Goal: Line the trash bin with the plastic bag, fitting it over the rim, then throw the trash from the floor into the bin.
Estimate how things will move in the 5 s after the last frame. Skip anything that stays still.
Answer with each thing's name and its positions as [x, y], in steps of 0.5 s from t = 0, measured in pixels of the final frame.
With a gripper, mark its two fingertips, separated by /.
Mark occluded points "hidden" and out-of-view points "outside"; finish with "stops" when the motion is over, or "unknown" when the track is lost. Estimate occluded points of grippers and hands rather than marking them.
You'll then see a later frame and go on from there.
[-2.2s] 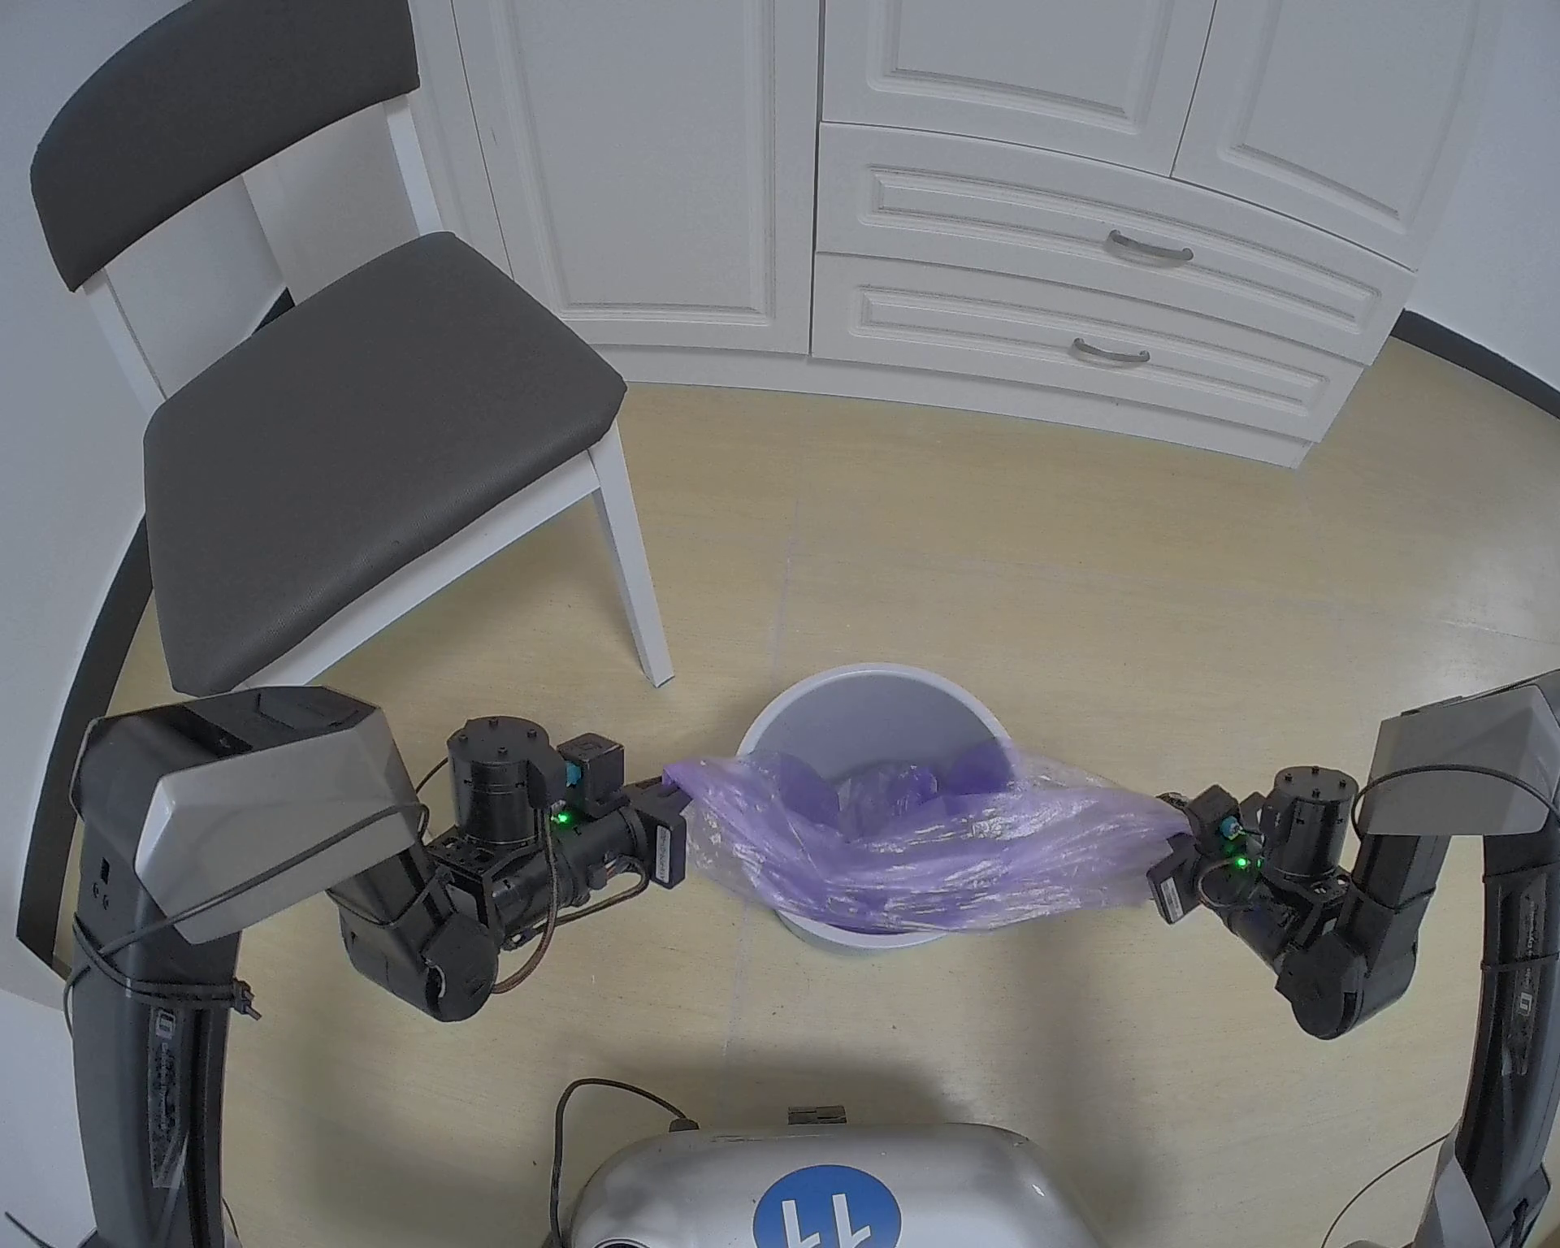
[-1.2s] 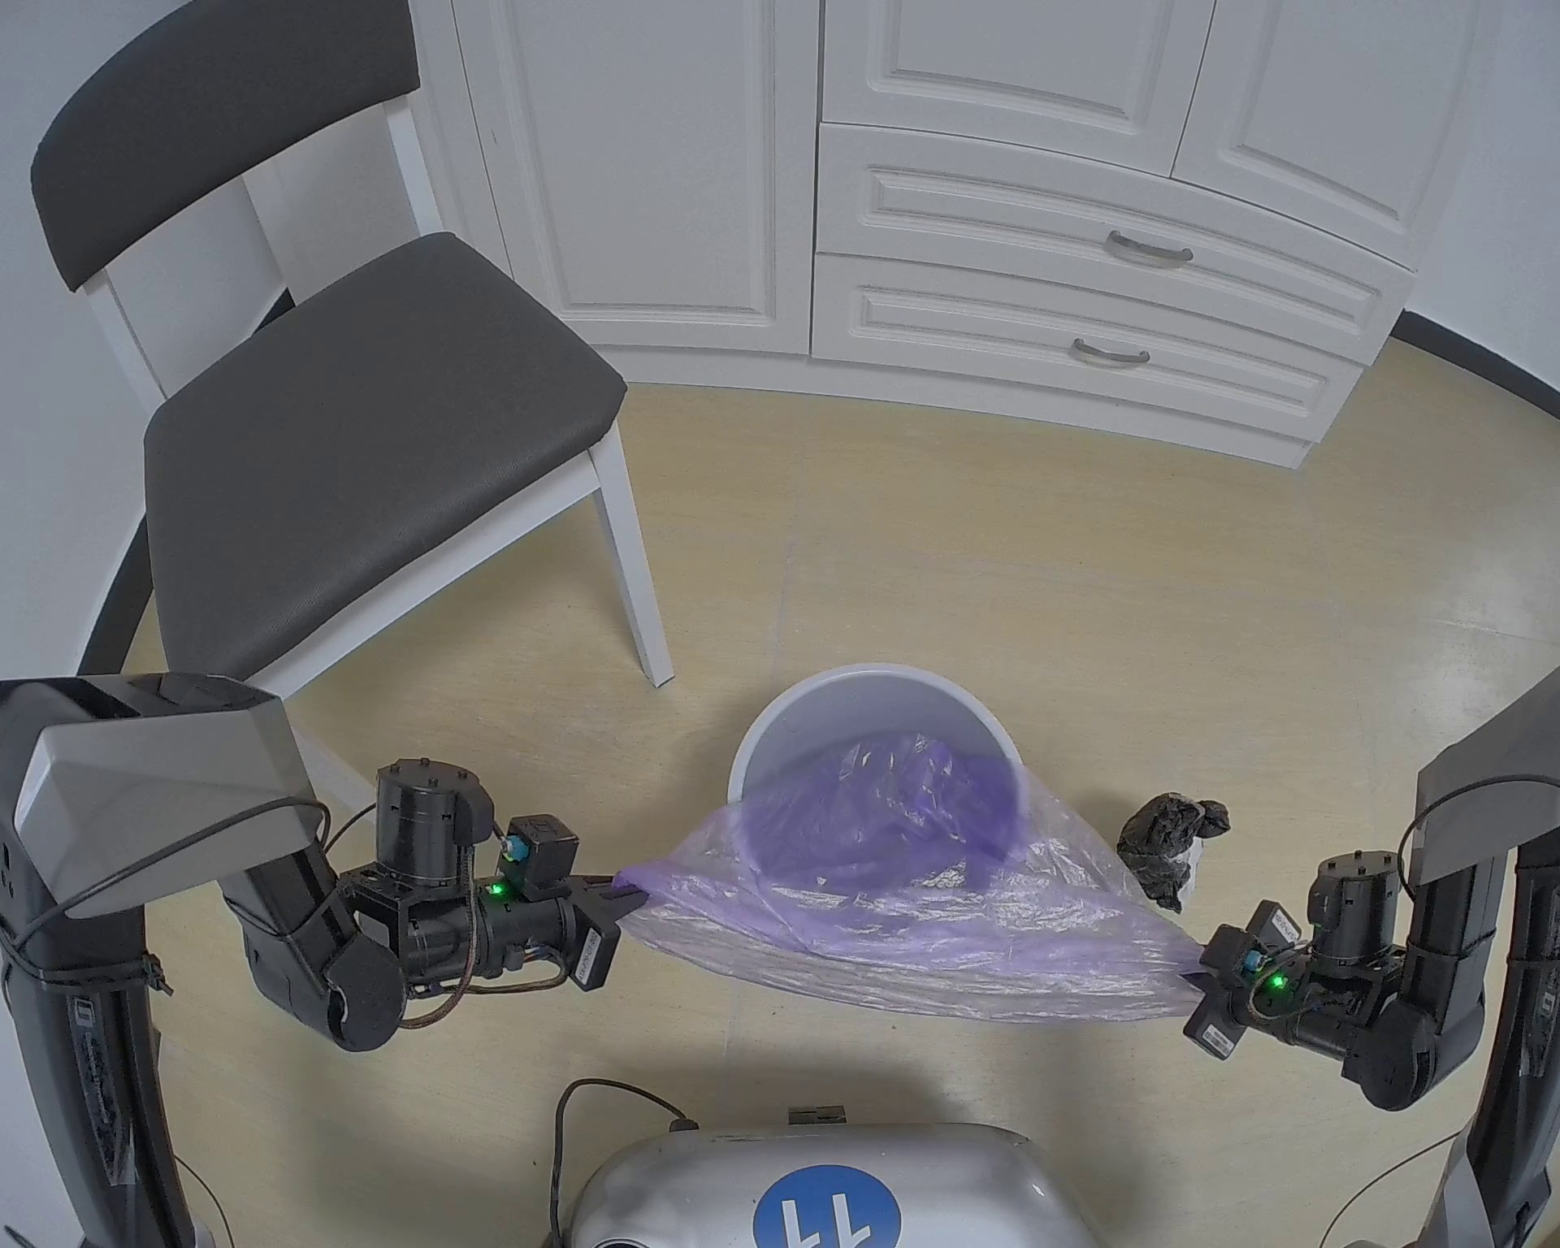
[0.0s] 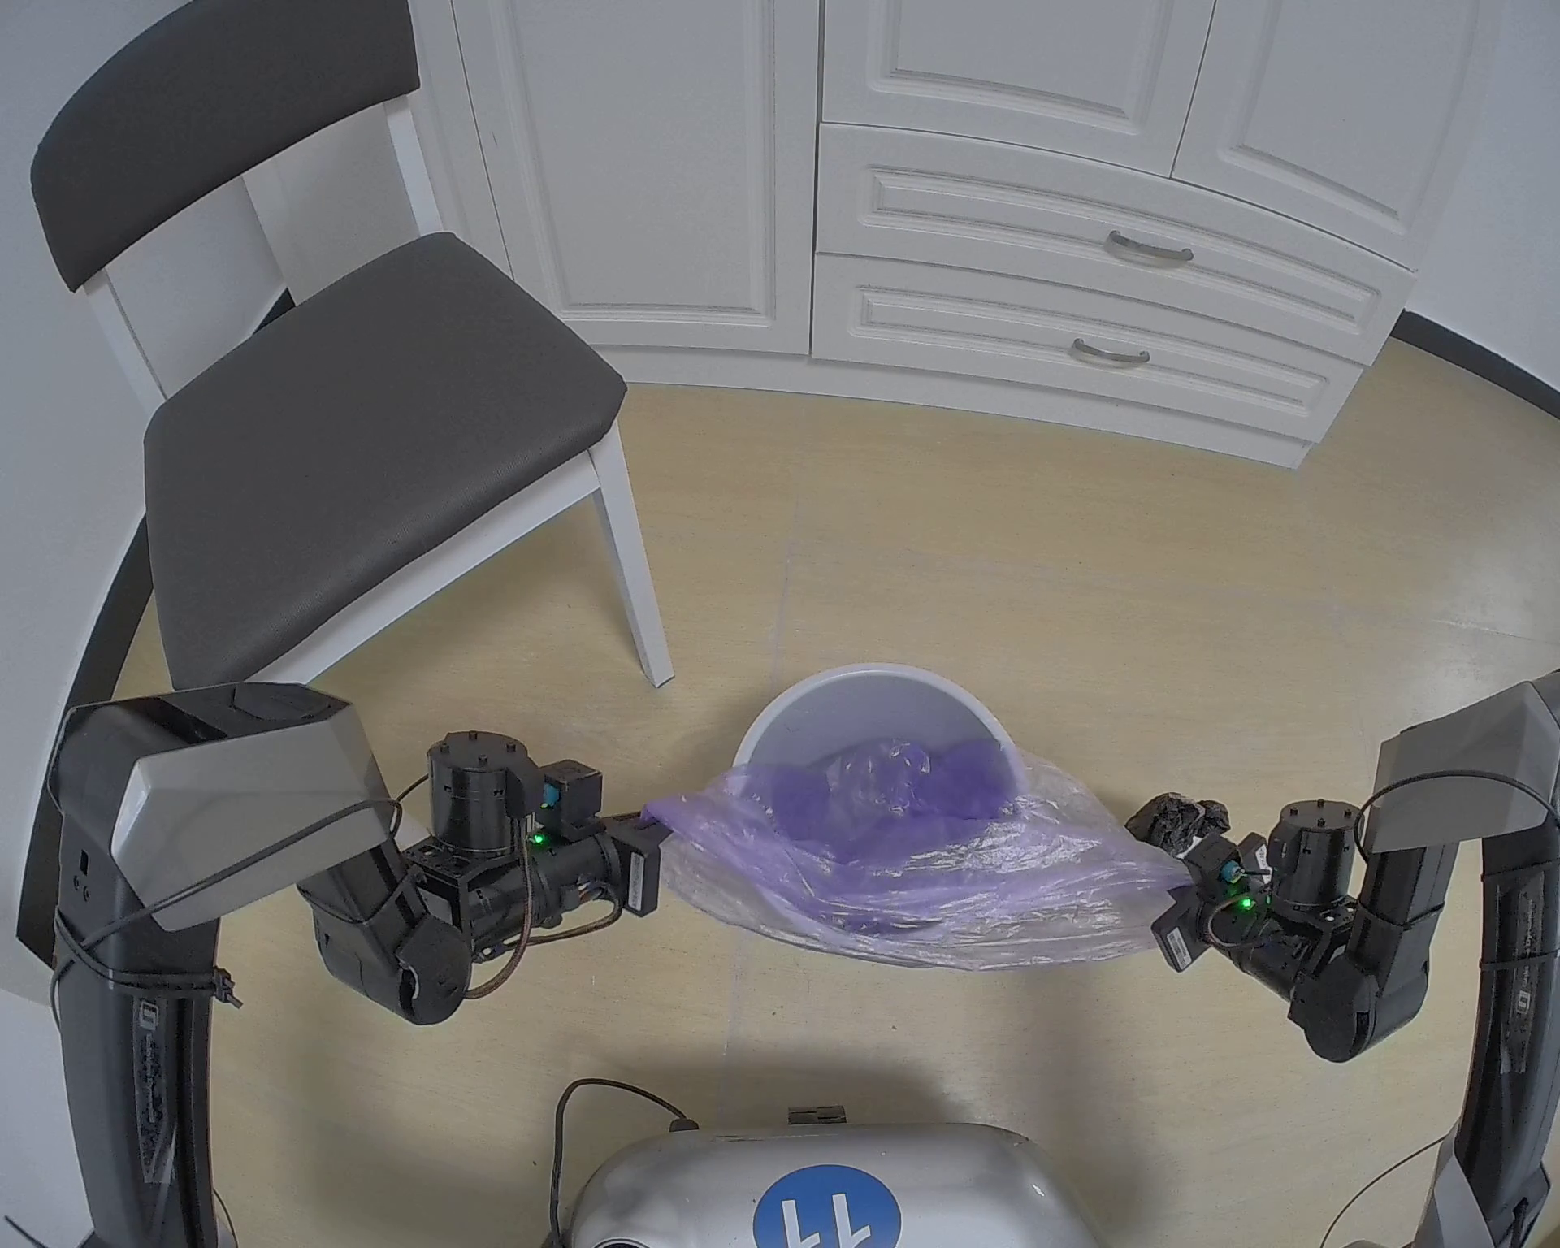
purple plastic bag: [909, 858] [914, 851] [896, 851] [902, 864] [909, 877] [896, 876] [891, 877] [883, 875] [868, 874] stops
robot's left gripper: [665, 816]/[671, 818] [679, 806]/[685, 808] [642, 808]/[647, 810] [647, 806]/[652, 808] [644, 809]/[649, 811] [634, 806]/[639, 808] [635, 792]/[640, 795] [639, 773]/[650, 777] [597, 754]/[697, 793] stops
robot's right gripper: [1161, 874]/[1166, 871] [1161, 836]/[1166, 833] [1149, 858]/[1154, 855] [1067, 925]/[1144, 844] [1131, 944]/[1165, 858] [1170, 927]/[1200, 846] [1139, 867]/[1208, 798] [970, 859]/[1088, 789] [871, 954]/[995, 874] [870, 1046]/[986, 948] [855, 971]/[973, 897]

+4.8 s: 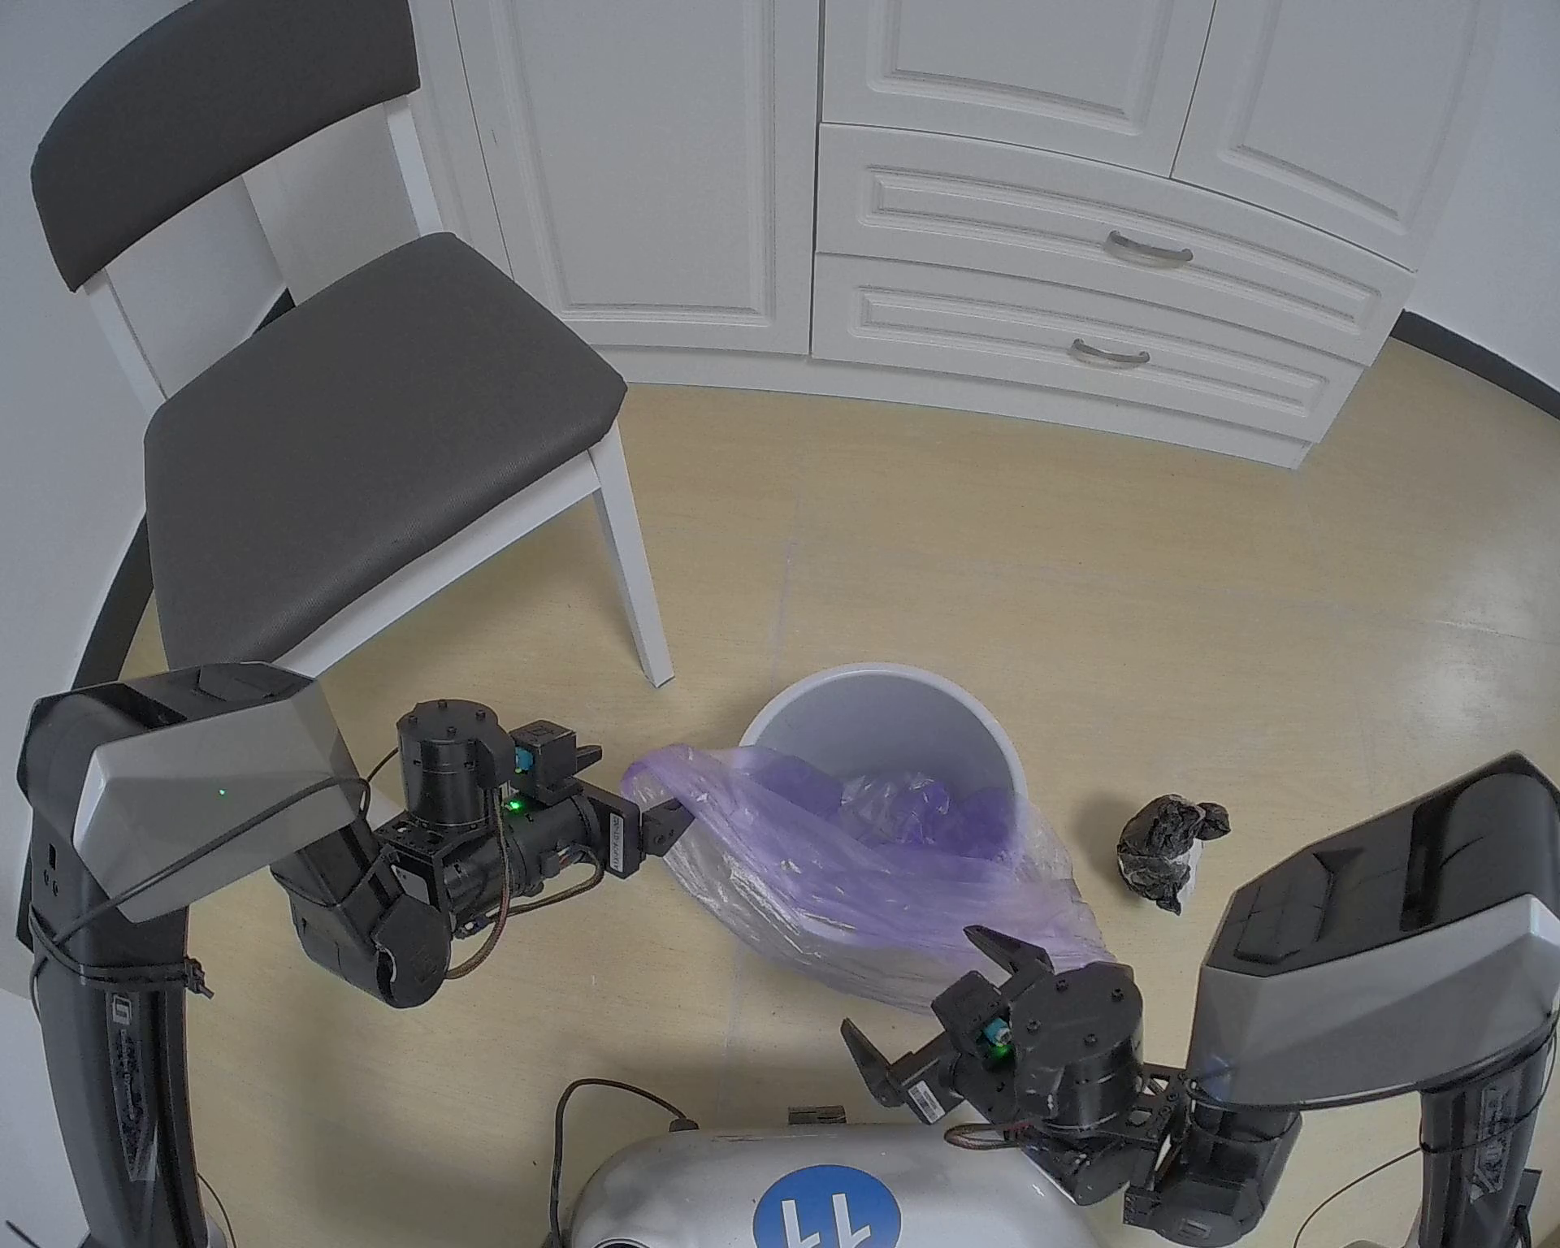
purple plastic bag: [868, 877] [860, 870] [848, 873] [853, 859] [870, 799] [902, 780] [897, 780] [889, 794] [881, 808] [877, 799] [885, 785]
robot's left gripper: [598, 753]/[698, 792] [597, 752]/[698, 791] [597, 752]/[698, 792] [598, 744]/[699, 783] [603, 739]/[704, 779] [614, 740]/[716, 783] [621, 740]/[725, 785] [627, 743]/[732, 790] [627, 739]/[733, 788] [619, 757]/[732, 797] [617, 749]/[732, 788]
robot's right gripper: [856, 1025]/[971, 936] [864, 940]/[980, 877] [875, 849]/[976, 815] [928, 808]/[935, 806] [959, 622]/[966, 622] [984, 582]/[989, 583] [961, 584]/[967, 586] [911, 645]/[918, 645] [926, 694]/[932, 694] [928, 645]/[935, 644] [943, 619]/[949, 617]

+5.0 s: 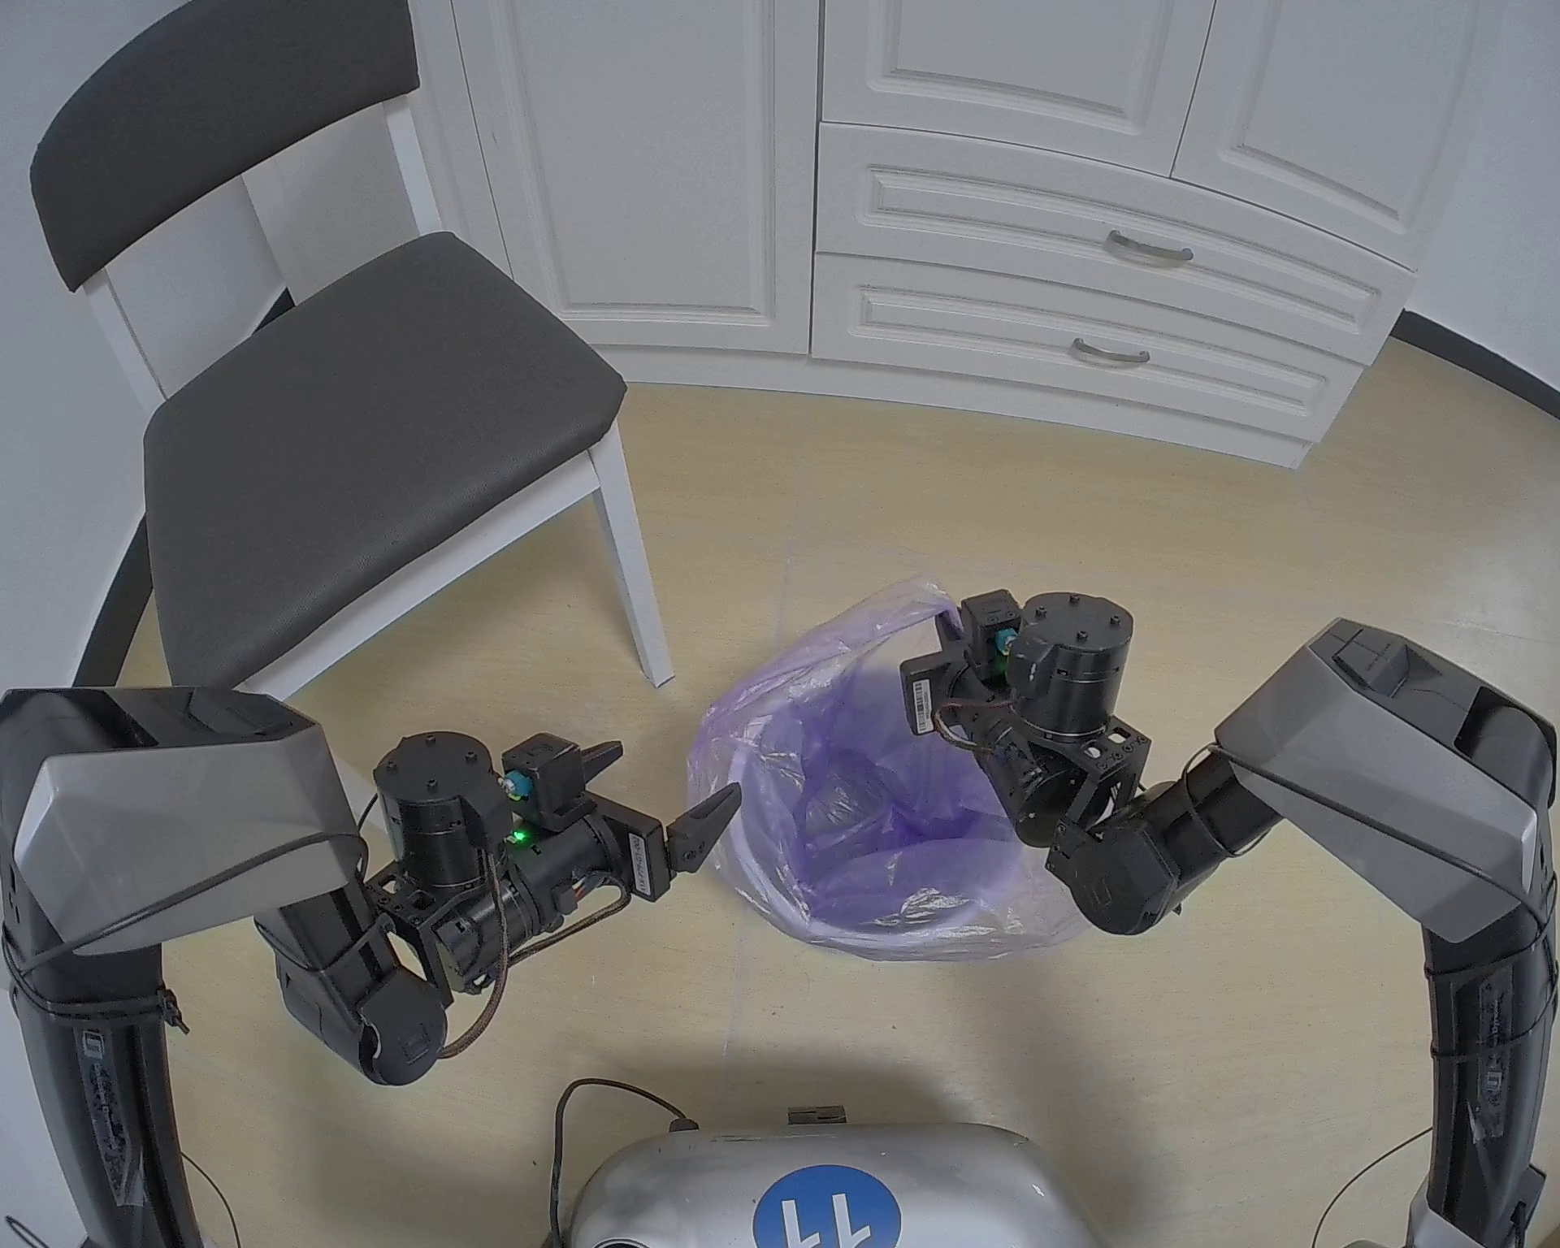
robot's left gripper: [617, 749]/[732, 788] [648, 736]/[766, 772] [681, 729]/[800, 746] [642, 689]/[761, 700] [640, 688]/[760, 699] [645, 702]/[765, 717] [676, 737]/[798, 770] [696, 750]/[817, 780] [680, 685]/[800, 710] [682, 694]/[797, 718] [665, 683]/[777, 702]
robot's right gripper: [943, 619]/[949, 617] [952, 684]/[958, 683] [956, 665]/[962, 667] [952, 618]/[957, 620] [904, 589]/[988, 618] [922, 638]/[1039, 628] [1016, 749]/[1132, 701] [1027, 731]/[1144, 716] [1021, 754]/[1137, 742] [1032, 743]/[1140, 741] [1035, 681]/[1141, 697]

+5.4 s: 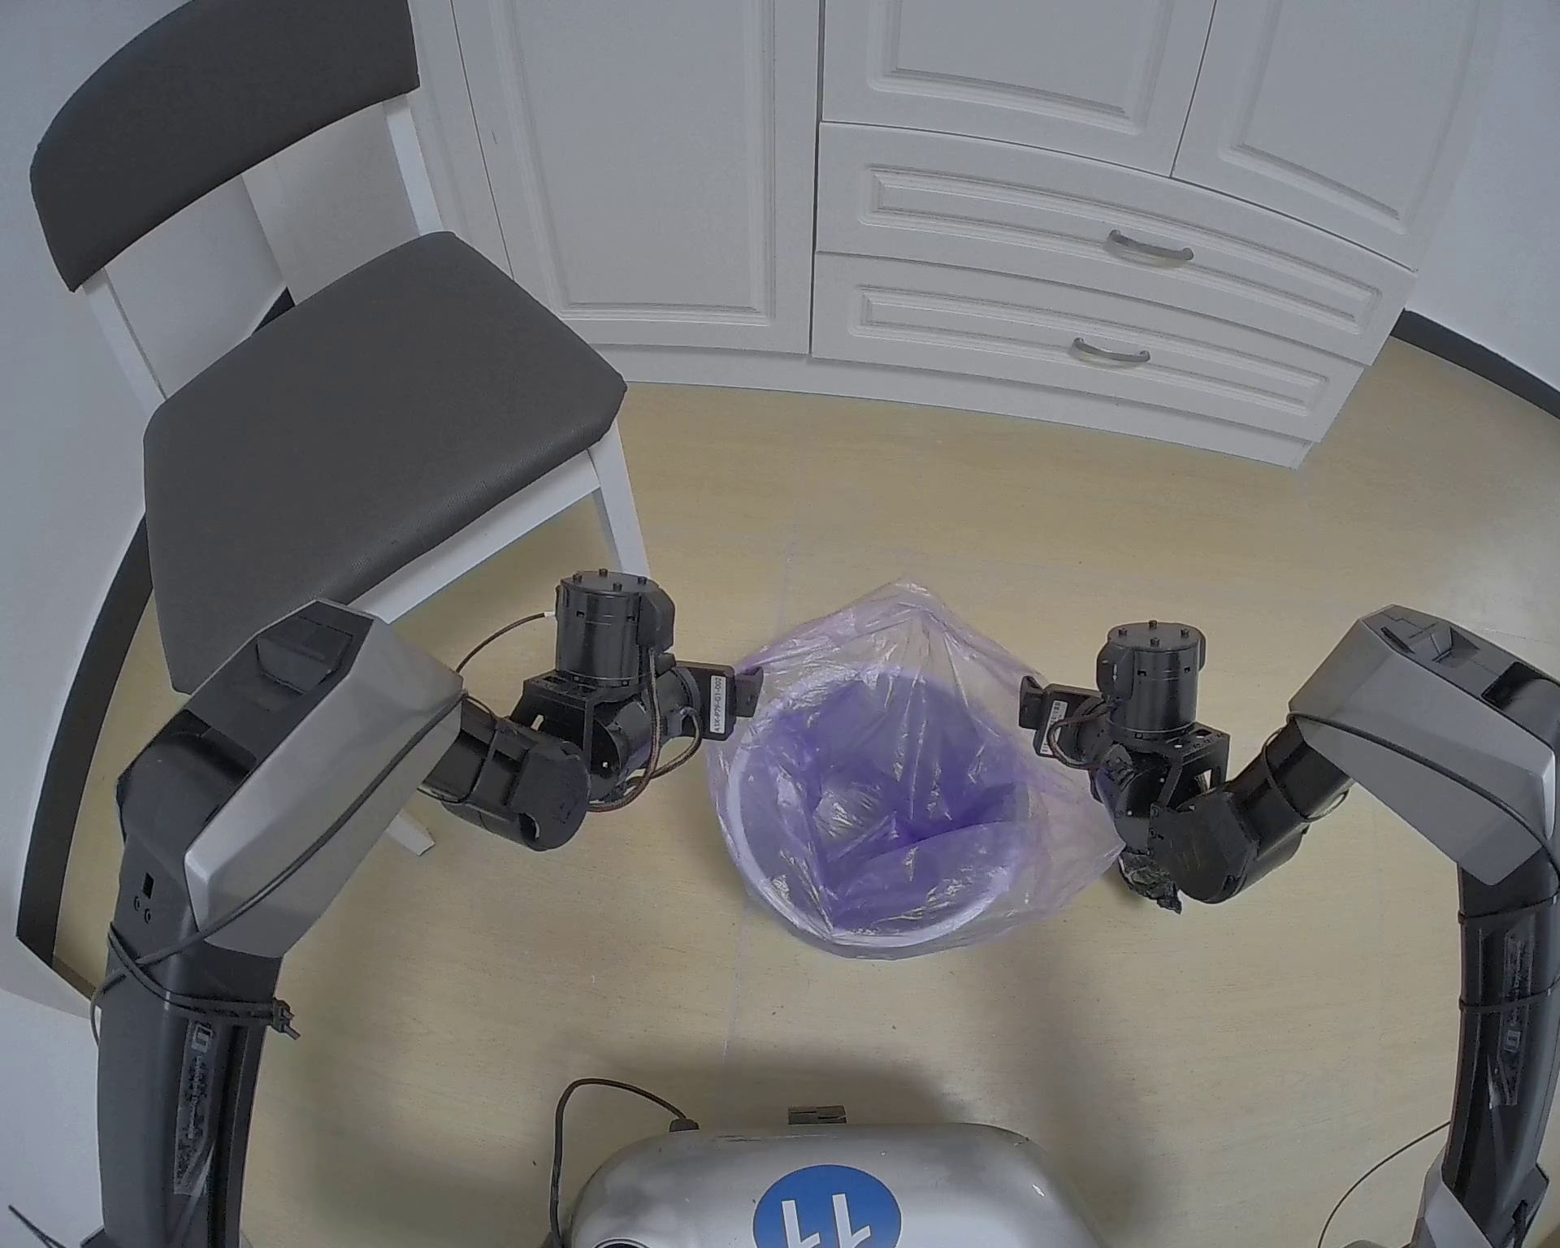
purple plastic bag: [902, 778] [897, 785] [892, 804] [887, 812] [892, 817] [897, 822] [899, 824] [895, 826] [884, 825] [879, 818] [870, 802]
robot's left gripper: [644, 661]/[753, 672] [644, 669]/[750, 676] [638, 685]/[741, 692] [622, 690]/[725, 695] [594, 717]/[699, 731] [616, 763]/[717, 786] [626, 808]/[722, 832] [624, 810]/[719, 833] [600, 778]/[699, 799] [589, 759]/[690, 780] [578, 732]/[680, 751]
robot's right gripper: [1033, 685]/[1138, 701] [1026, 694]/[1129, 710] [1032, 705]/[1129, 725] [1035, 709]/[1132, 728] [1054, 729]/[1160, 731] [1068, 753]/[1175, 744] [1072, 779]/[1177, 764] [1065, 806]/[1169, 785] [1053, 838]/[1148, 822] [1033, 799]/[1128, 791] [968, 707]/[1064, 700]

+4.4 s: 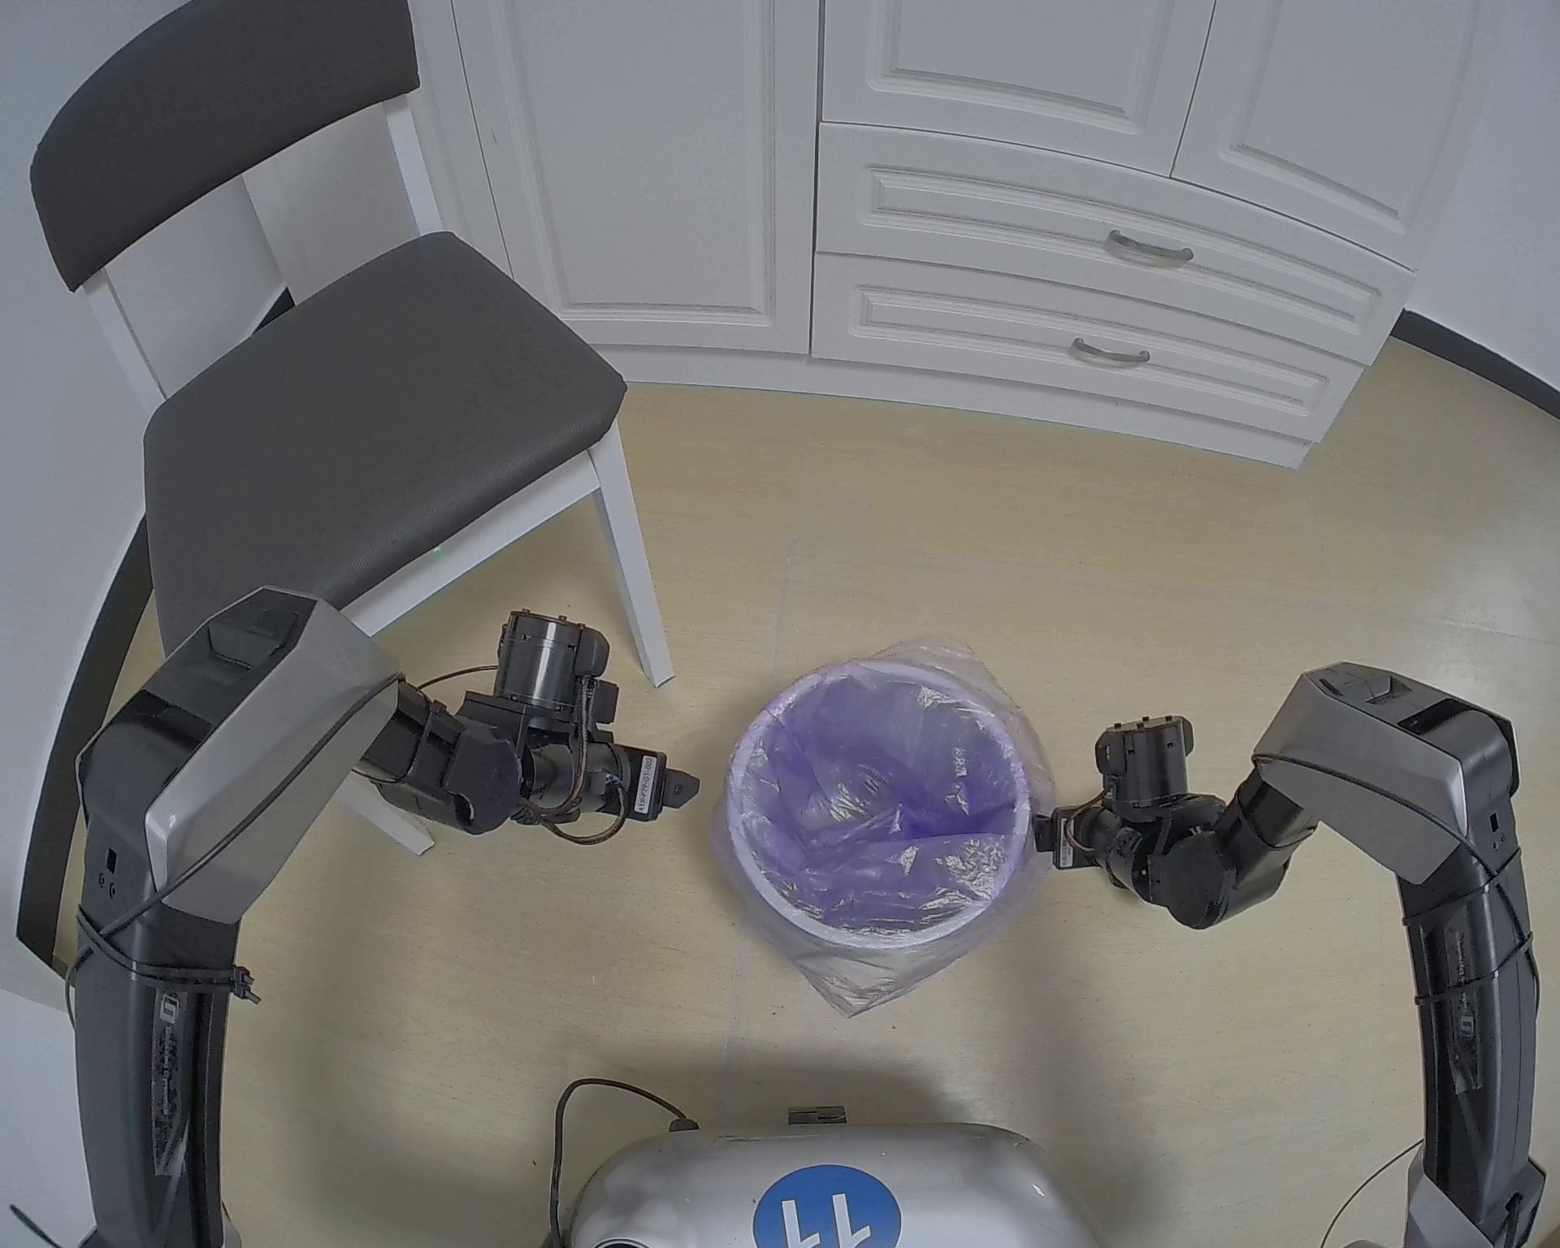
purple plastic bag: [880, 821] [875, 802] [848, 801] [830, 798] [846, 790] stops
pale gray trash bin: [877, 807] [877, 807] [848, 803] [828, 797] [846, 785] stops
robot's left gripper: [591, 763]/[691, 784] [579, 739]/[681, 758] [560, 698]/[664, 715] [557, 681]/[661, 697] [554, 679]/[658, 695] [539, 665]/[641, 679] [491, 607]/[592, 617] [471, 582]/[572, 591] stops
robot's right gripper: [1043, 821]/[1137, 811] [987, 722]/[1082, 715] [886, 691]/[983, 683] [930, 651]/[1026, 653] [1016, 633]/[1112, 632] [1038, 666]/[1141, 634] [963, 721]/[1092, 700] [814, 794]/[946, 749] [756, 814]/[880, 777] [798, 813]/[908, 762] [905, 852]/[1008, 775]

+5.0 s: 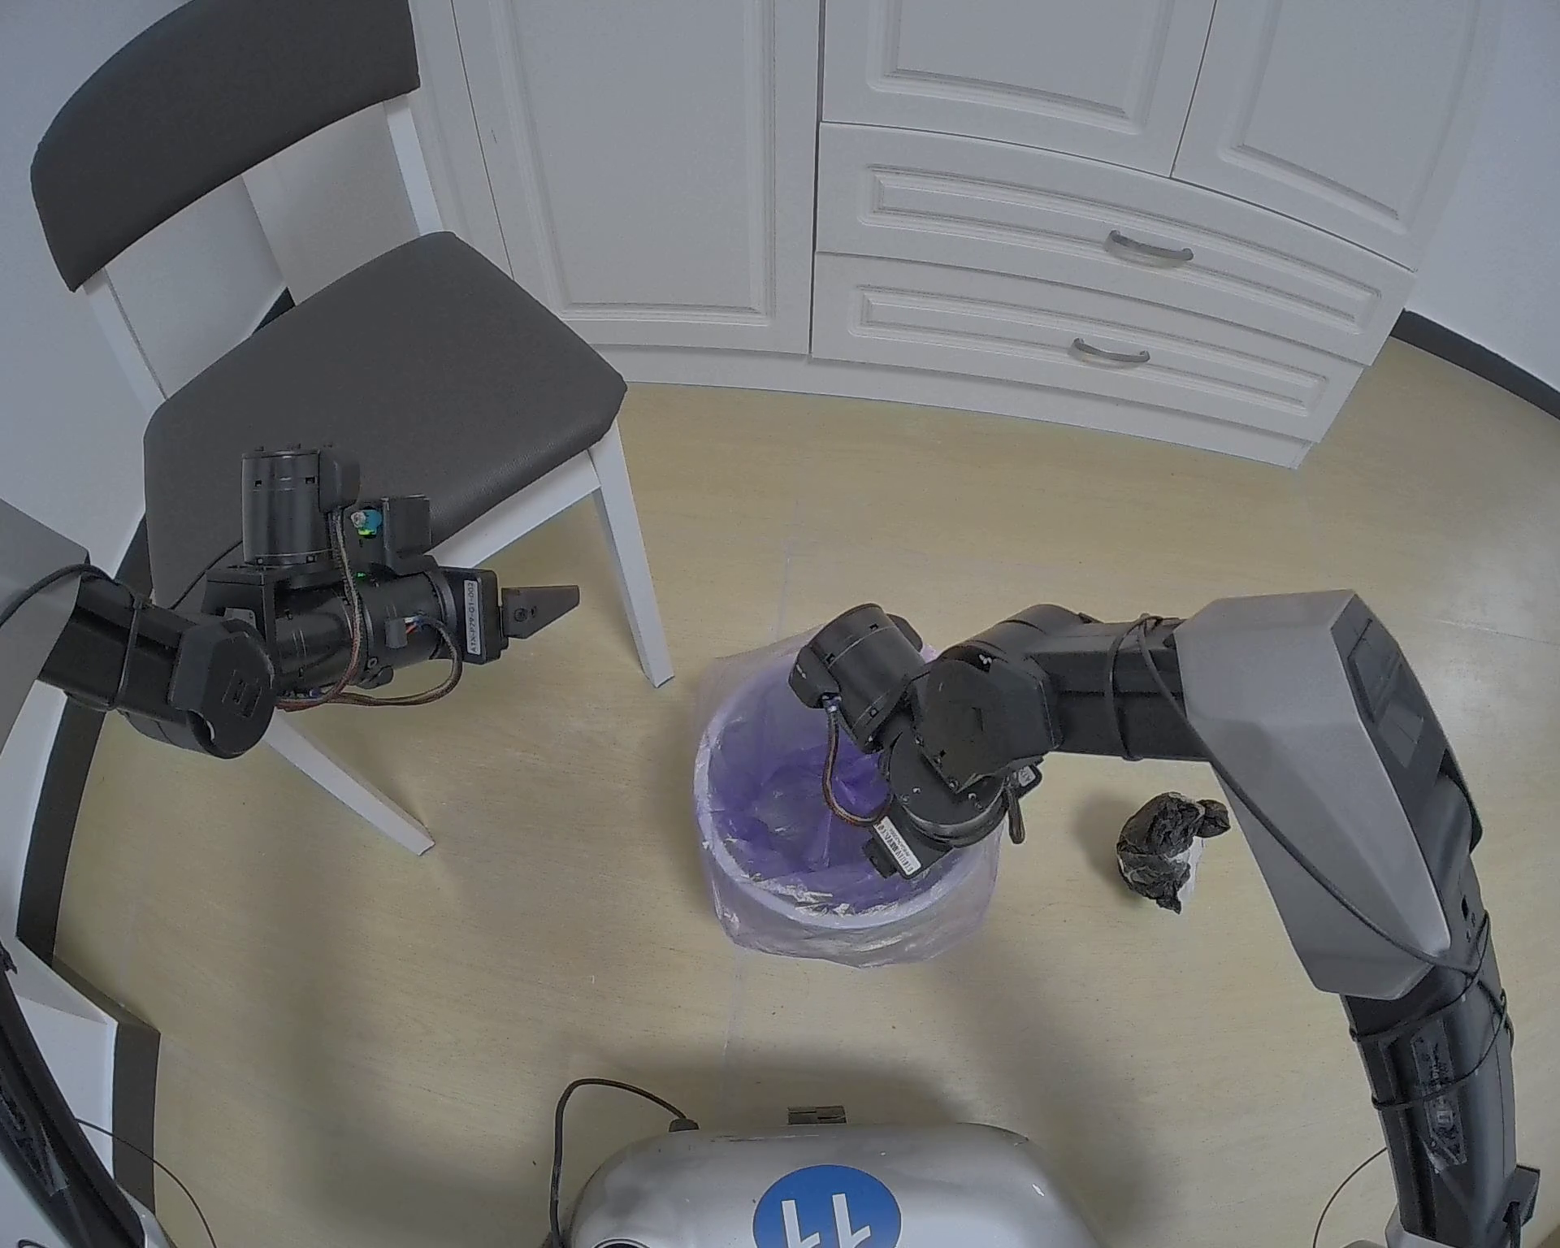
purple plastic bag: [846, 797] [848, 797] [848, 799] [849, 802] [850, 805] [851, 807] [848, 812] [834, 802] [818, 781] [802, 761] [800, 761]
pale gray trash bin: [846, 785] [846, 785] [846, 785] [846, 787] [846, 788] [846, 790] [846, 790] [831, 778] [817, 758] [802, 739] [802, 739]
robot's left gripper: [469, 583]/[571, 593] [469, 585]/[570, 596] [473, 582]/[575, 594] [471, 584]/[572, 595] [472, 582]/[573, 594] [476, 586]/[578, 598] [478, 588]/[580, 601] [477, 585]/[580, 598] [477, 579]/[579, 591] [480, 592]/[582, 606] [491, 606]/[593, 622]
robot's right gripper: [905, 852]/[1008, 775] [885, 780]/[994, 711] [921, 804]/[1015, 728] [967, 818]/[1059, 729] [990, 843]/[1084, 756] [1006, 875]/[1101, 790] [984, 890]/[1081, 812] [953, 876]/[1055, 809] [934, 819]/[1041, 767] [930, 868]/[1057, 838] [938, 842]/[1060, 840]

